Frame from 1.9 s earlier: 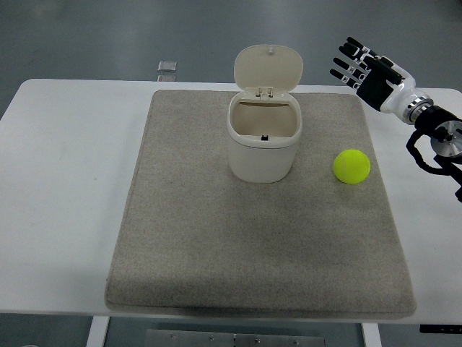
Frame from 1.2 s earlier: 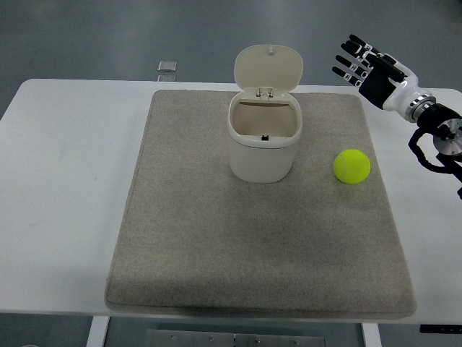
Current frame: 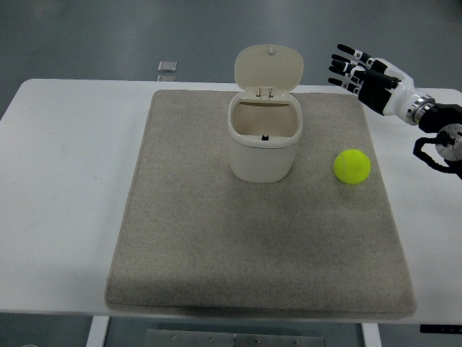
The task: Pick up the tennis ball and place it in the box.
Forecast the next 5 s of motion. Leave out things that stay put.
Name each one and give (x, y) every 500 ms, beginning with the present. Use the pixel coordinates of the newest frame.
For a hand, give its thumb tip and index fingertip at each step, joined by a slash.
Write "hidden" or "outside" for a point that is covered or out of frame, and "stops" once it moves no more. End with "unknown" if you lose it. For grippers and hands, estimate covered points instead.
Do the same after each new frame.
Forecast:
black and white robot hand: (331, 68)/(338, 46) (337, 87)/(336, 56) (351, 114)/(341, 75) (362, 144)/(339, 104) (367, 159)/(336, 119) (367, 174)/(336, 134) (363, 182)/(333, 143) (359, 186)/(332, 150) (357, 185)/(331, 154) (353, 186)/(329, 158) (350, 187)/(328, 162)

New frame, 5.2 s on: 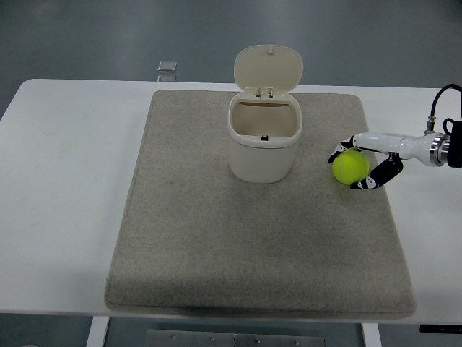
yellow tennis ball: (350, 167) (349, 162) (349, 127) (303, 115) (277, 108) (274, 107) (277, 112) (274, 134) stops
black and white robot hand: (350, 187)/(328, 162) (347, 181)/(327, 156) (346, 148)/(324, 120) (300, 137)/(276, 108) (273, 130)/(251, 99) (271, 128)/(248, 91) (274, 130)/(248, 85) (286, 137)/(255, 87) (311, 127)/(280, 75) (340, 97)/(327, 56) (353, 77)/(354, 51)

